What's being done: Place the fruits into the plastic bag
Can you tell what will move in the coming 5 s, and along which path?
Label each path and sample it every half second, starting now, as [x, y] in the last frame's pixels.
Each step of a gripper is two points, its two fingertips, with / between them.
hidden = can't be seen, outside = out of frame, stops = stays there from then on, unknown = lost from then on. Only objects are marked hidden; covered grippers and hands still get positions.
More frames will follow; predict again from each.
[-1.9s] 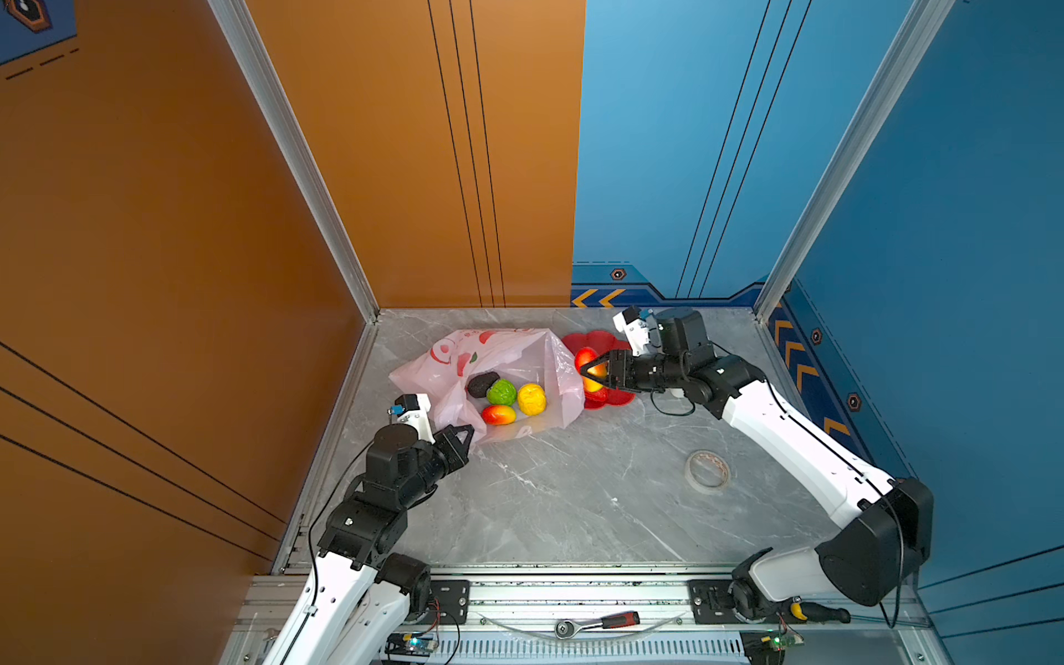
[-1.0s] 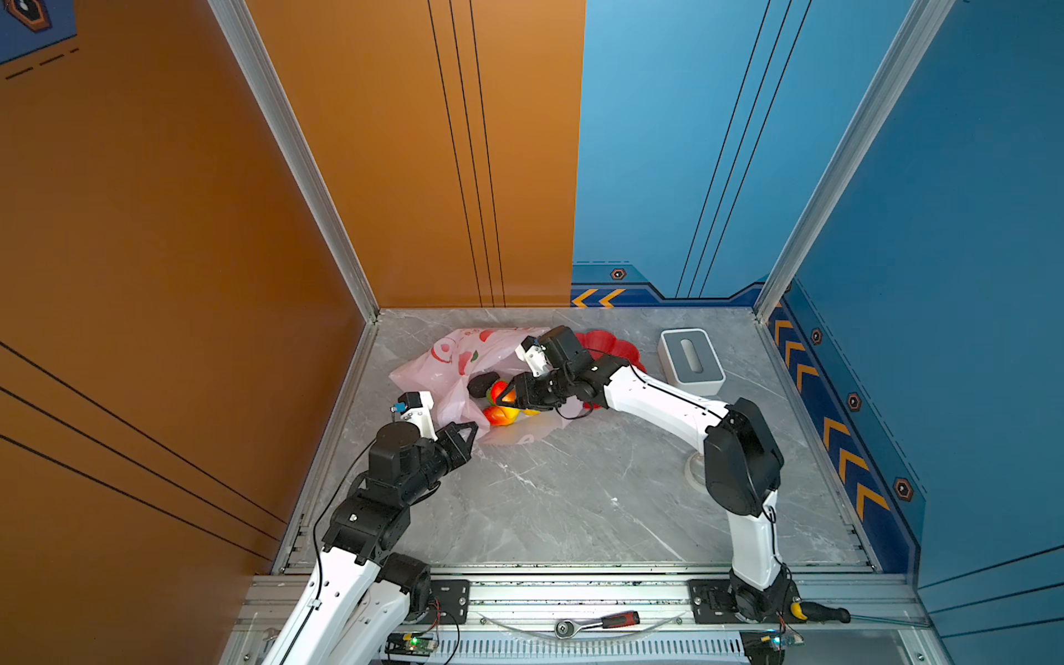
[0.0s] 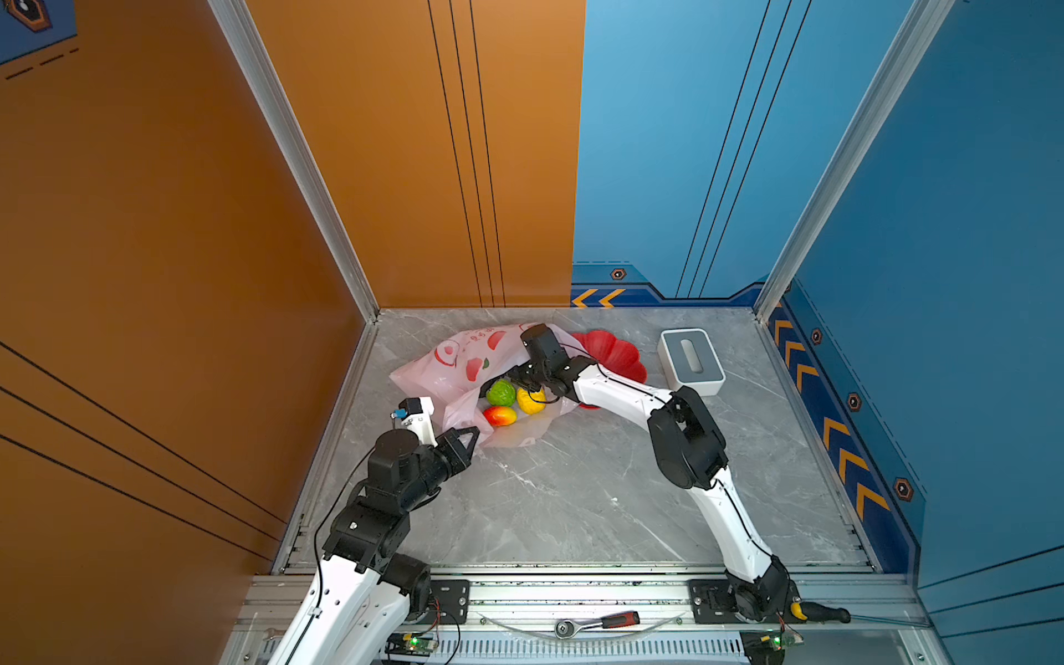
robot's right gripper: [492, 364]/[511, 375] [492, 365]/[511, 376] [484, 388]/[504, 397] [511, 411]/[535, 409] [595, 365]/[624, 366] [596, 366]/[623, 367] [586, 363]/[612, 361] [583, 372]/[607, 367] [587, 369]/[612, 362] [586, 375]/[611, 367] [585, 383]/[609, 376]

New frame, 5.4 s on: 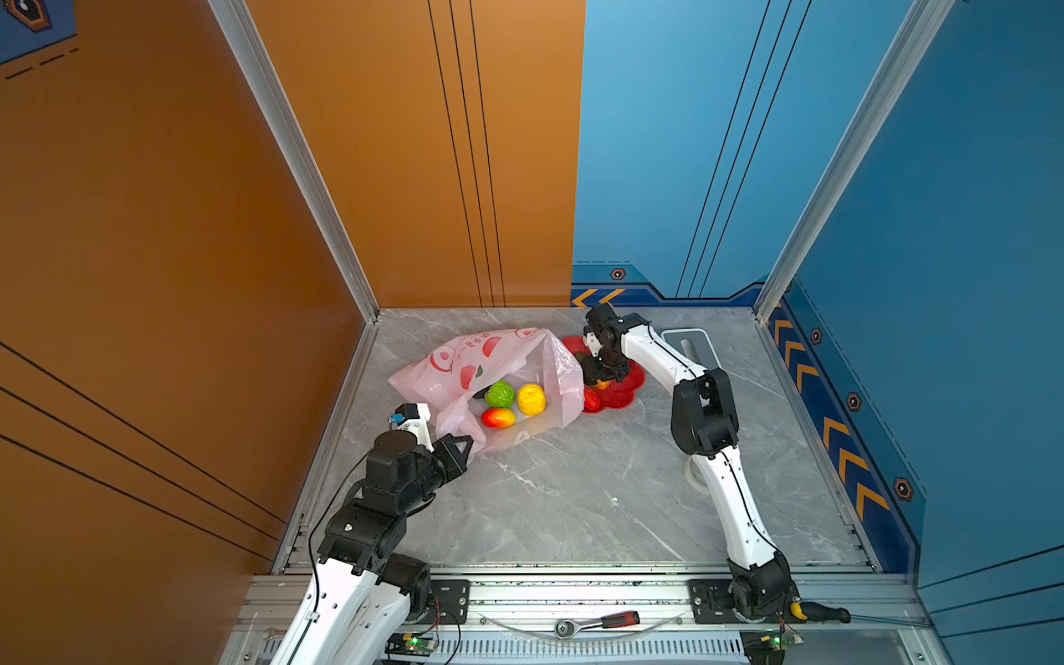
green and yellow papaya: [598, 377] [596, 373] [600, 376] [603, 379] [602, 377] [605, 369] [606, 369] [604, 373] [612, 362] [591, 366] [530, 413]
robot's right gripper: [588, 383]/[606, 378] [591, 380]/[607, 377] [597, 374]/[613, 375] [595, 363]/[612, 365] [584, 377]/[606, 367] [583, 366]/[614, 347] [586, 374]/[616, 358] [592, 371]/[607, 366] [602, 371]/[614, 370] [593, 355]/[603, 359] [515, 422]/[524, 424]

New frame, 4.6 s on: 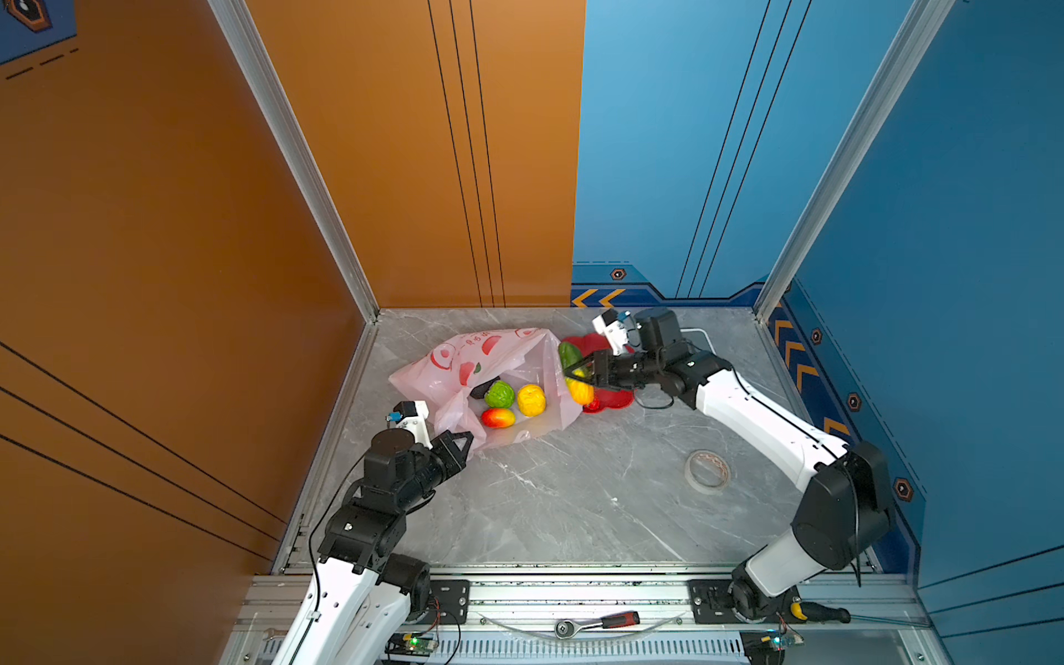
green and yellow papaya: [575, 374] [514, 427] [497, 398] [494, 390] hidden hidden hidden hidden hidden hidden hidden
robot's right gripper: [569, 373]/[578, 375] [506, 425]/[516, 429] [482, 378]/[489, 387] [486, 371]/[493, 381] [484, 361]/[496, 378] [490, 377]/[505, 393] [517, 388]/[542, 393] [607, 373]/[637, 377] [581, 368]/[609, 368] [571, 382]/[599, 379] [575, 387]/[603, 380]

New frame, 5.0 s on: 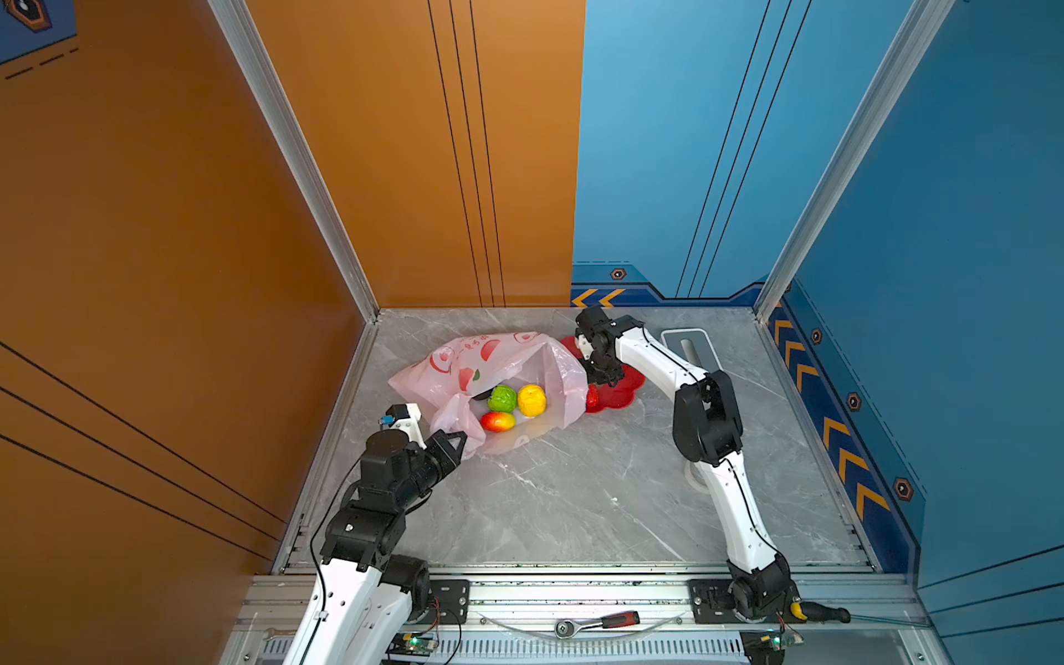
long red-orange mango: [592, 396] [595, 392] [595, 392] [595, 392] [598, 377] [618, 356] [604, 353] [570, 370] [536, 390] [502, 411] [490, 411]
robot's right gripper: [575, 387]/[603, 380] [583, 380]/[610, 375] [582, 387]/[606, 383] [584, 386]/[599, 383] [590, 370]/[603, 370] [610, 348]/[620, 355] [608, 341]/[613, 349] [525, 385]/[533, 390] [503, 432]/[516, 433] [493, 414]/[507, 414] [488, 403]/[501, 403]

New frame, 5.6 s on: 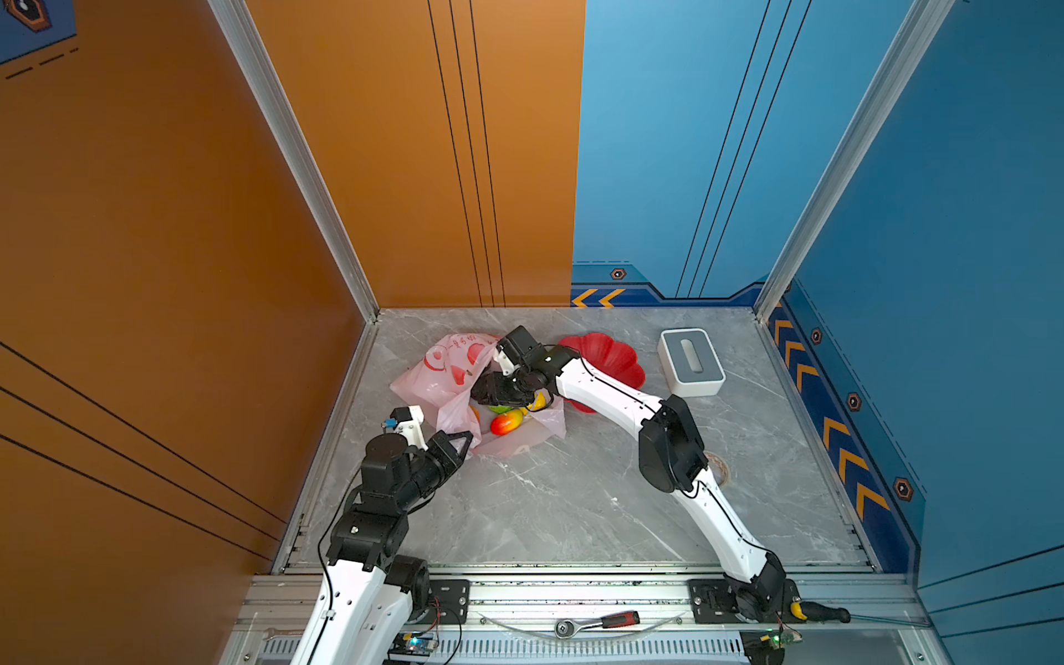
robot's left gripper: [471, 435]/[471, 434] [471, 435]/[471, 435] [470, 438]/[470, 438] [469, 441]/[469, 440] [468, 441]/[469, 440] [469, 441]/[469, 440] [469, 441]/[469, 440] [469, 441]/[469, 440] [469, 441]/[469, 440] [463, 433]/[463, 432] [437, 368]/[438, 367]
robot's right gripper: [481, 401]/[499, 402] [479, 402]/[498, 403] [491, 412]/[513, 408] [537, 424]/[577, 402] [546, 428]/[584, 409] [546, 411]/[582, 397] [550, 411]/[577, 400] [556, 409]/[571, 404] [567, 407]/[568, 407] [558, 390]/[559, 390] [536, 313]/[537, 313]

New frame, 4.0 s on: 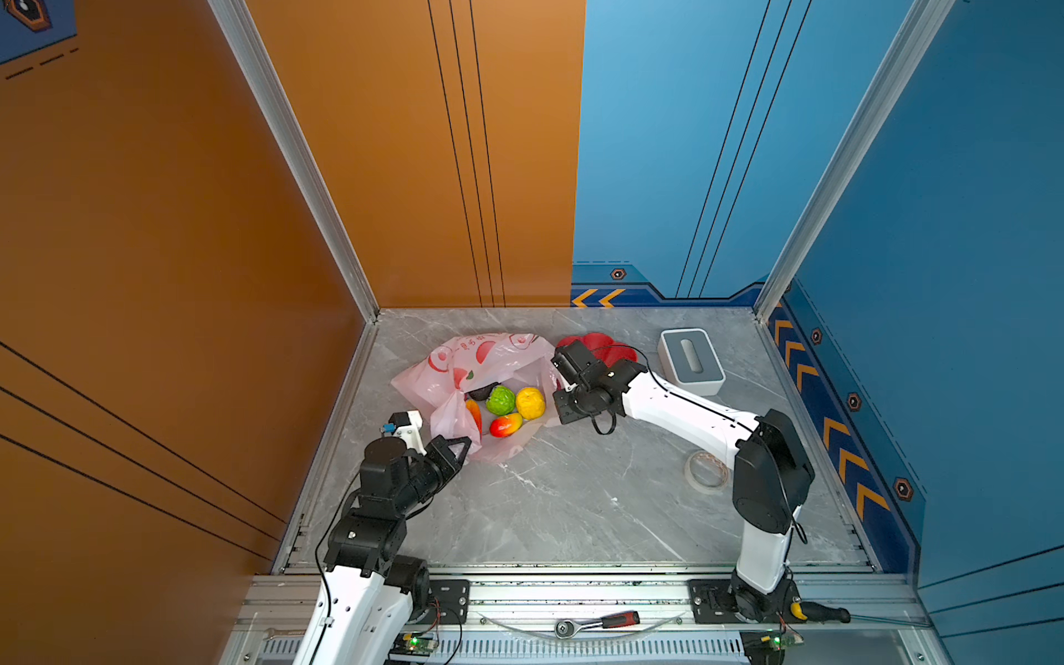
pink plastic bag: [484, 392] [486, 391] [488, 389] [494, 393] [499, 398] [492, 409] [501, 407] [503, 413] [538, 419] [582, 426] [590, 436]
long red-orange mango: [472, 419] [482, 409] [492, 399] [493, 403] [491, 411] [493, 419] [504, 418] [508, 422] [543, 426] [587, 430] hidden
yellow lemon: [529, 402] [533, 398] [538, 393] [547, 402] [553, 415] [540, 438] [550, 439] [547, 447] [581, 454] [623, 461] [635, 467]
robot's left gripper: [469, 441]/[469, 440] [463, 433]/[463, 432] [437, 368]/[438, 367] [425, 356]/[426, 355] [428, 357]/[430, 357] [439, 354]/[440, 354] [450, 353]/[452, 353] [459, 354]/[460, 353] [483, 347]/[484, 347] [560, 356]/[561, 356] [601, 376]/[603, 377]
robot's right gripper: [567, 407]/[568, 407] [558, 390]/[559, 390] [536, 313]/[537, 313] [527, 313]/[528, 312] [529, 303]/[530, 302] [523, 322]/[524, 322] [525, 326]/[526, 326] [525, 336]/[525, 335] [546, 334]/[547, 333] [611, 337]/[612, 337] [604, 358]/[604, 358]

